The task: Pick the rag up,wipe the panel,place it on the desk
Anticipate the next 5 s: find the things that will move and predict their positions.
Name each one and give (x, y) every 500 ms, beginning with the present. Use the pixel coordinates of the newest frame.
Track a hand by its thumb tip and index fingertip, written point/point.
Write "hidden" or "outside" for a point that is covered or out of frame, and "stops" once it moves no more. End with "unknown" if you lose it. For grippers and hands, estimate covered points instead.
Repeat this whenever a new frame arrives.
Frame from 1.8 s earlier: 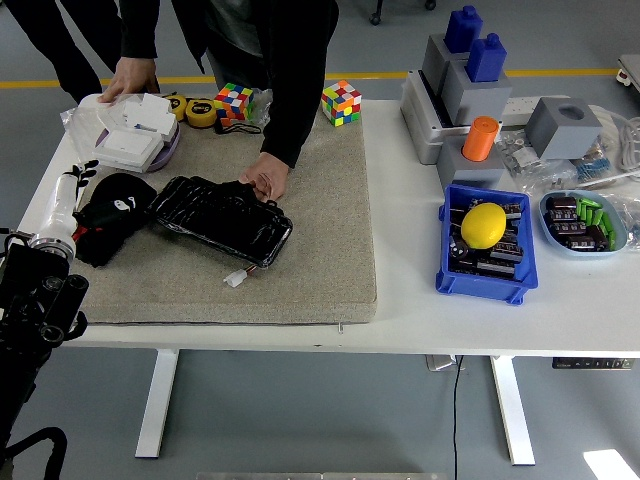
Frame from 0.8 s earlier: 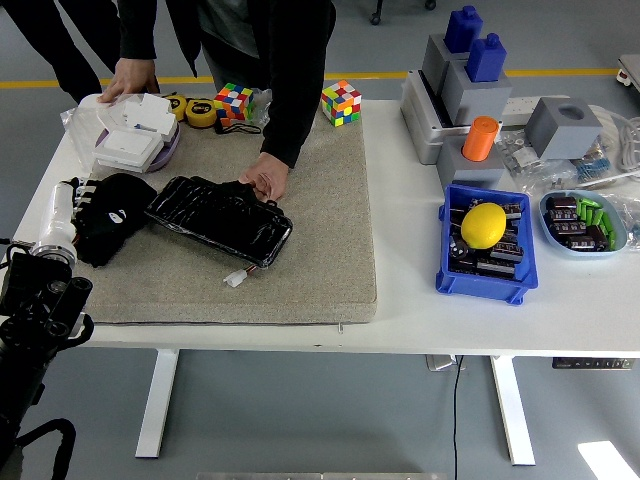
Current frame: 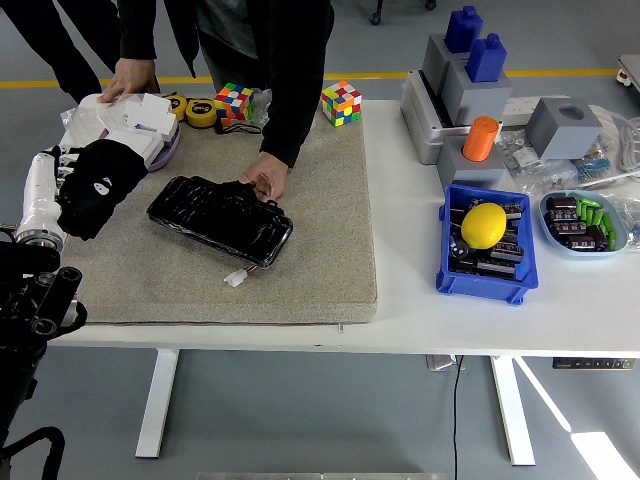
black rag with red patch: (100, 187) (140, 191) (162, 195) (194, 206) (233, 225) (261, 237) (241, 225) (202, 208) (160, 191) (149, 190) (200, 202)
robot hand: (113, 183)/(86, 151) (155, 188)/(130, 154) (178, 194)/(155, 158) (209, 207)/(190, 169) (249, 227)/(232, 186) (278, 239)/(262, 197) (256, 226)/(239, 185) (216, 207)/(196, 171) (174, 188)/(149, 157) (163, 188)/(136, 155) (213, 202)/(192, 164)

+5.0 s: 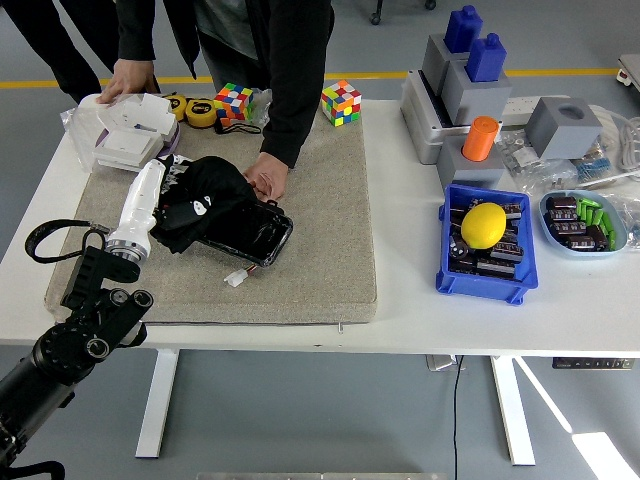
black rag with red patch: (200, 202) (250, 227) (262, 233) (219, 207) (176, 194) (153, 191) (170, 197) (212, 212) (256, 232) (262, 233) (222, 212)
robot hand: (213, 202)/(192, 164) (265, 230)/(251, 187) (278, 235)/(265, 194) (234, 207)/(215, 168) (191, 192)/(167, 157) (167, 188)/(142, 155) (185, 197)/(161, 161) (227, 213)/(208, 173) (272, 235)/(259, 193) (279, 235)/(265, 194) (238, 212)/(219, 173)

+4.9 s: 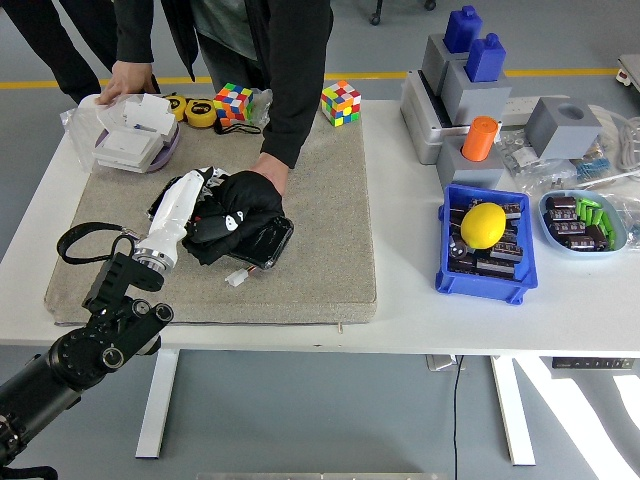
black rag with red patch: (230, 215) (192, 199) (156, 194) (126, 197) (104, 209) (109, 222) (104, 228) stops
flat white plastic box: (129, 149) (129, 149) (129, 149) (124, 147) (115, 145) stops
robot hand: (246, 216)/(228, 176) (206, 198)/(183, 162) (169, 191)/(143, 159) (139, 193)/(110, 164) (118, 205)/(88, 176) (123, 219)/(95, 188) (120, 224)/(84, 191) (109, 189)/(55, 148) (48, 137)/(6, 111) (16, 121)/(0, 103) (11, 117)/(0, 100)

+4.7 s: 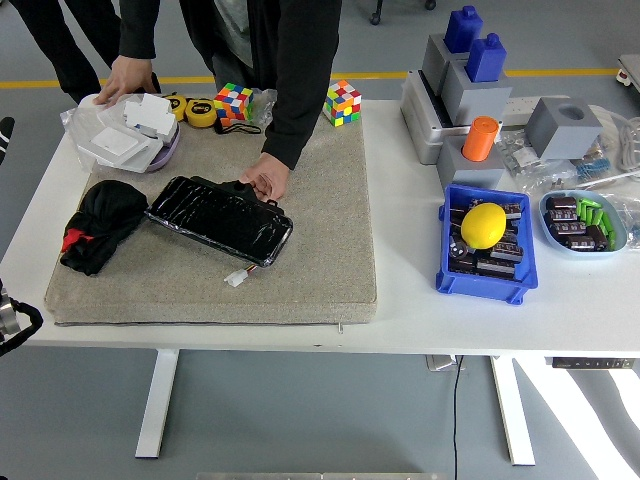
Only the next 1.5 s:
robot hand: (10, 119)/(0, 102) (11, 115)/(0, 98) (15, 115)/(0, 98) (33, 118)/(0, 98)

